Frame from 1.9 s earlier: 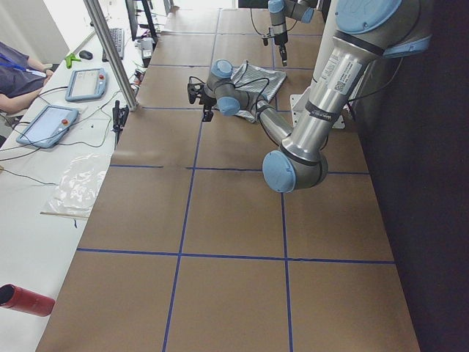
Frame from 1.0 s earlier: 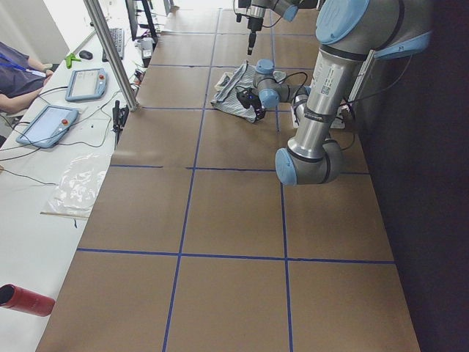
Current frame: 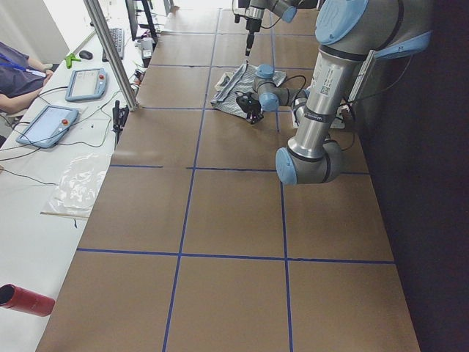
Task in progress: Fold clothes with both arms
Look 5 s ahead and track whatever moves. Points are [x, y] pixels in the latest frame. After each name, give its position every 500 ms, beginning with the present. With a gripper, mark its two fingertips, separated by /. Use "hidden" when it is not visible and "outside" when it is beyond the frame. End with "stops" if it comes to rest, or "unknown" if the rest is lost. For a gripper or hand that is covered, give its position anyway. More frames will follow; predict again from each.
striped shirt: [248, 90] [247, 90] [246, 89] [245, 96] [240, 102] [230, 106] [220, 110] stops
robot's left gripper: [252, 124]/[248, 119] [250, 120]/[250, 120] [245, 120]/[245, 120] [224, 127]/[224, 127] [195, 129]/[195, 128] [173, 120]/[173, 120] [169, 120]/[169, 117] [166, 120]/[166, 108] [178, 121]/[179, 106] [188, 118]/[189, 103] [189, 118]/[190, 103]
robot's right gripper: [247, 57]/[247, 54] [247, 57]/[247, 54] [247, 57]/[247, 54] [247, 57]/[247, 54] [247, 58]/[247, 55] [247, 58]/[247, 55] [248, 59]/[248, 56] [244, 63]/[245, 58] [239, 75]/[239, 68] [242, 91]/[241, 81] [250, 97]/[249, 86]

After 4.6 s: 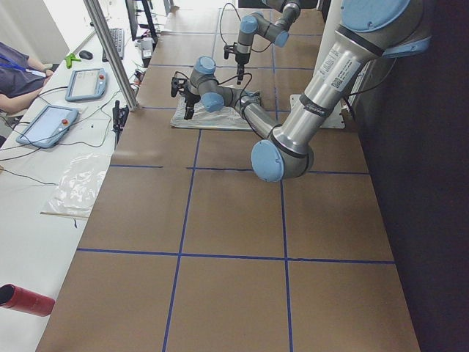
robot's right gripper: [243, 92]/[242, 82] [251, 97]/[249, 86] [252, 98]/[250, 87] [252, 97]/[250, 86] [252, 92]/[250, 81] [252, 86]/[250, 74] [240, 87]/[238, 75] [233, 101]/[230, 88] [233, 100]/[231, 88] [234, 97]/[231, 85] [233, 91]/[230, 79]

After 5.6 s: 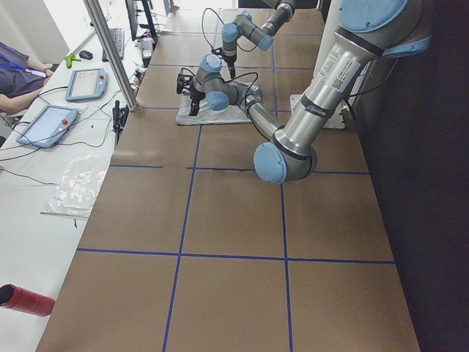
robot's left gripper: [191, 116]/[192, 100] [191, 115]/[192, 100] [192, 110]/[193, 95] [193, 107]/[194, 91] stops
robot's right gripper: [233, 79]/[230, 68] [221, 86]/[218, 74] [215, 92]/[211, 81] [212, 92]/[208, 80] [211, 92]/[208, 81] [211, 92]/[207, 81] [209, 90]/[206, 78] [207, 86]/[203, 74] [200, 74]/[196, 63] [191, 83]/[187, 71] [189, 94]/[185, 82]

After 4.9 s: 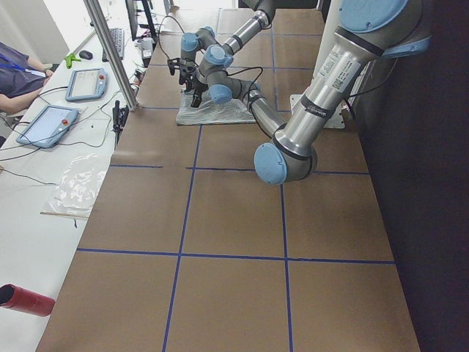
robot's left gripper: [193, 107]/[195, 91] [193, 107]/[195, 91] [193, 107]/[195, 91] [193, 107]/[195, 91] [194, 107]/[195, 91] [218, 111]/[214, 95] [250, 116]/[242, 104] [264, 122]/[254, 112] [265, 123]/[256, 114] [266, 123]/[258, 115] [264, 122]/[260, 118]
robot's right gripper: [189, 92]/[185, 80] [189, 96]/[185, 84] [187, 95]/[183, 82] [183, 86]/[179, 74] [181, 80]/[177, 68] [196, 73]/[192, 63] [215, 63]/[214, 55] [220, 60]/[220, 53] stops

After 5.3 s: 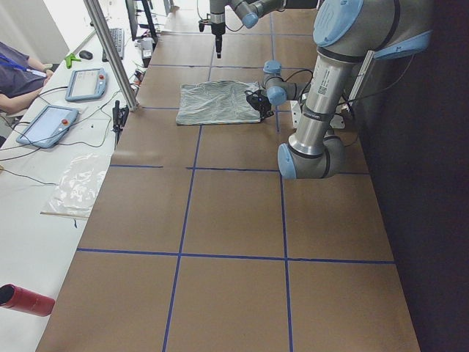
robot's left gripper: [262, 120]/[262, 119] [264, 115]/[263, 114] [264, 114]/[263, 113] [264, 110]/[264, 110] [264, 108]/[264, 108] [265, 107]/[264, 107] [265, 107]/[264, 107] [265, 107]/[264, 107] [265, 107]/[264, 106] [265, 107]/[264, 106] [269, 104]/[268, 103]
robot's right gripper: [220, 60]/[220, 53] [224, 63]/[228, 56] [237, 80]/[246, 74] [247, 92]/[258, 86] [250, 95]/[260, 88] [250, 96]/[260, 89] [251, 96]/[260, 91] [252, 96]/[259, 92] [253, 95]/[256, 94] [254, 94]/[255, 94] [257, 92]/[258, 92]

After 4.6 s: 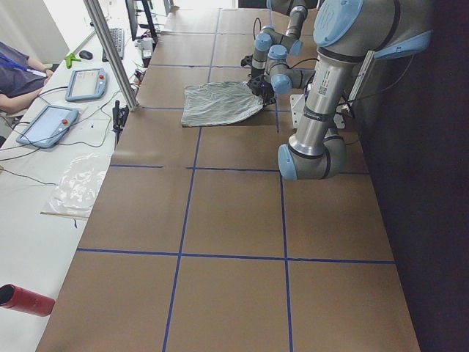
striped shirt: [221, 103] [227, 104] [232, 105] [234, 106] [230, 108] [226, 110] [223, 111] [220, 111] stops
robot's left gripper: [265, 107]/[264, 106] [271, 103]/[270, 102] [280, 99]/[280, 98] [271, 99]/[270, 99] [251, 102]/[250, 101] [240, 106]/[240, 106] [219, 109]/[219, 109] [180, 122]/[176, 113] [183, 123]/[176, 109] [192, 123]/[186, 107] [193, 123]/[188, 108]
robot's right gripper: [254, 94]/[255, 94] [259, 92]/[260, 92] [270, 93]/[271, 92] [255, 88]/[256, 87] [237, 89]/[238, 88] [227, 92]/[228, 92] [214, 95]/[215, 94] [192, 88]/[199, 86] [189, 87]/[200, 82] [201, 95]/[207, 86] [204, 97]/[207, 86]

